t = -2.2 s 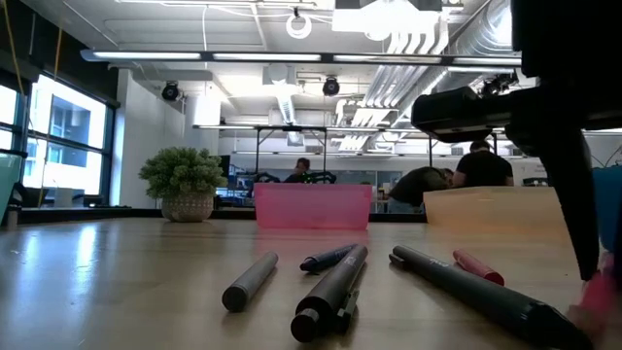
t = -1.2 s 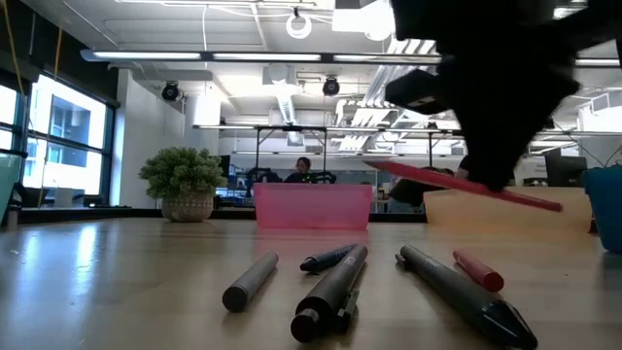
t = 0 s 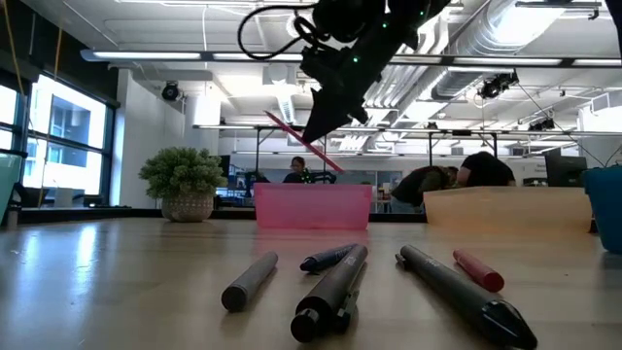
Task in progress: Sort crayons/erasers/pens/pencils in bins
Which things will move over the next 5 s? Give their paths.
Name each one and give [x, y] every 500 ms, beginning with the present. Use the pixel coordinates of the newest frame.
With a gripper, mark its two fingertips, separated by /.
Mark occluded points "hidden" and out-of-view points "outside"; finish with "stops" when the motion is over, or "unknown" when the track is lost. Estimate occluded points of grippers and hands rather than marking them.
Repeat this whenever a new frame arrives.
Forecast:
red pencil: [305, 142] [317, 155] [314, 173] [315, 177] hidden hidden hidden hidden hidden hidden hidden
robot's left gripper: outside [182, 3]/outside [209, 29]/[210, 20] [225, 68]/[226, 63] [226, 75]/[228, 70] [212, 87]/[217, 79] [200, 77]/[212, 62] [219, 48]/[234, 29] outside outside [248, 31]/[275, 6]
robot's right gripper: [306, 142]/[306, 142] [316, 154]/[316, 154] [320, 179]/[320, 179] [323, 183]/[326, 184] [323, 177]/[335, 180] [346, 132]/[356, 135] [375, 122]/[381, 126] [398, 110]/[399, 115] [444, 109]/[440, 113] [446, 108]/[442, 111] [439, 108]/[437, 111]

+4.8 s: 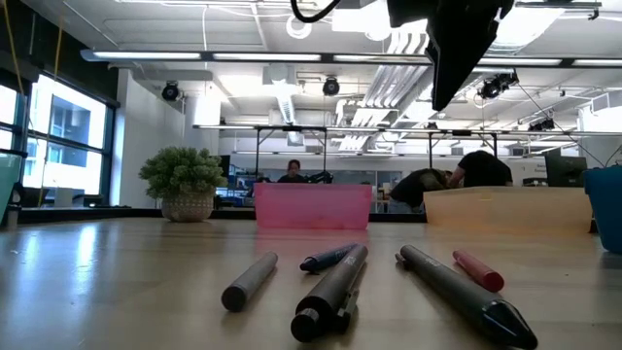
gray crayon: [250, 282] [250, 282] [250, 282] [237, 279] [224, 277] [194, 273] [183, 269] [184, 268] [190, 271] [246, 155] hidden
dark blue crayon: [328, 259] [328, 259] [328, 259] [334, 258] [339, 258] stops
robot's left gripper: outside [244, 96]/[274, 79] [222, 172]/[257, 159] [235, 233]/[277, 223] [246, 278]/[269, 275] [211, 304]/[213, 304] [210, 302]/[212, 303] [203, 306]/[204, 306] [219, 292]/[219, 292] [262, 172]/[262, 172] [382, 25]/[382, 24]
robot's right gripper: [440, 109]/[438, 111] [430, 106]/[429, 109] [423, 103]/[422, 107] [420, 102]/[420, 106] [419, 102]/[418, 106] [420, 102]/[420, 107] [443, 84]/[442, 88] [461, 42]/[458, 50] [537, 5]/[518, 25] outside outside

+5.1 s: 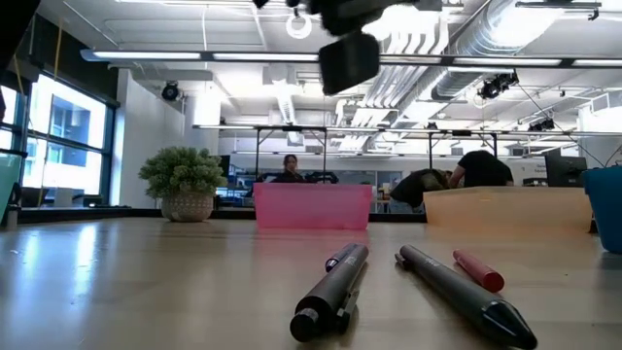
robot's left gripper: outside outside outside outside outside outside [442, 58]/[448, 43] [404, 105]/[410, 96] [385, 104]/[390, 97] [340, 75]/[343, 71] [262, 84]/[264, 83]

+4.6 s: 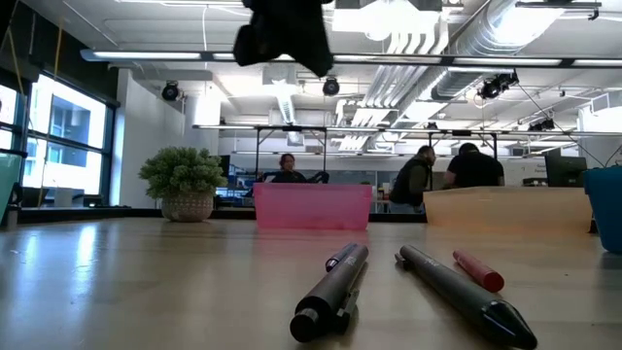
robot's left gripper: [326, 75]/[328, 73] [244, 85]/[246, 84] [179, 88]/[180, 88] [146, 97]/[147, 97] [146, 89]/[145, 90] [143, 110]/[145, 110] [154, 123]/[157, 122] [161, 114]/[162, 112] stops
robot's right gripper: outside outside outside outside outside/[549, 19] outside outside/[405, 7] [367, 67]/[403, 83] [372, 154]/[415, 163] [380, 232]/[426, 237] [394, 271]/[439, 273]

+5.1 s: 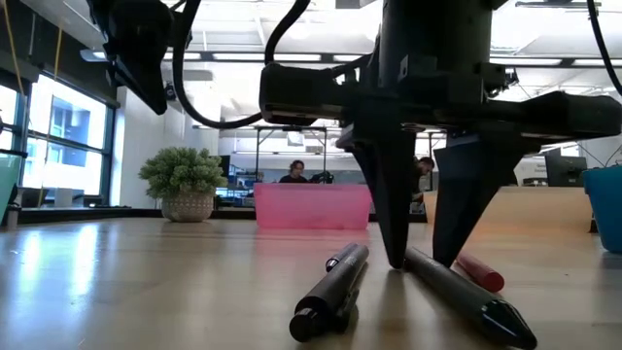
black pen: [466, 296] [515, 299] [496, 215] [494, 161] [492, 108] [505, 88] [530, 92] [524, 116] [519, 159] [515, 181] hidden
robot's left gripper: [162, 113]/[164, 111] [162, 113]/[163, 111] [161, 113]/[162, 110] [161, 112]/[162, 110] [161, 112]/[163, 109] [192, 98]/[194, 94] [241, 84]/[244, 79] [254, 104]/[258, 100] [254, 105]/[257, 100] [250, 109]/[260, 98] [250, 107]/[262, 93]
robot's right gripper: [399, 272]/[436, 273] [417, 272]/[424, 272] [407, 198]/[414, 199] [395, 103]/[401, 103] [435, 85]/[439, 85] [493, 80]/[496, 80] [517, 76]/[520, 76] [502, 103]/[504, 103] [500, 147]/[502, 147] [494, 175]/[496, 174] [489, 193]/[497, 192]

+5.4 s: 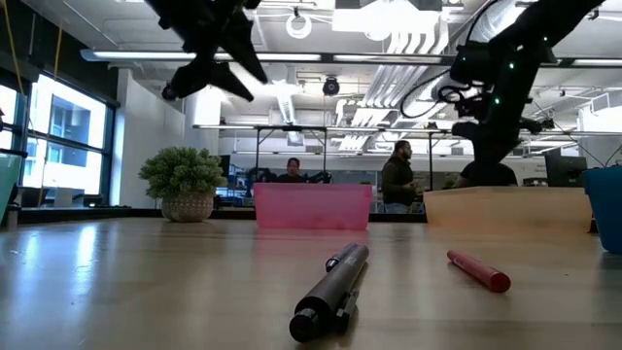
robot's left gripper: [252, 101]/[264, 87] [253, 61]/[265, 46] [238, 29]/[249, 12] [227, 7]/outside outside [242, 7]/outside [240, 65]/[264, 51] [226, 127]/[257, 118] [311, 197]/[347, 189] [330, 219]/[367, 211] [330, 250]/[366, 246]
robot's right gripper: [479, 172]/[488, 170] [471, 139]/[480, 140] [465, 112]/[475, 116] [459, 103]/[470, 109] [463, 97]/[473, 104] [480, 105]/[491, 110] [489, 109]/[499, 114] stops

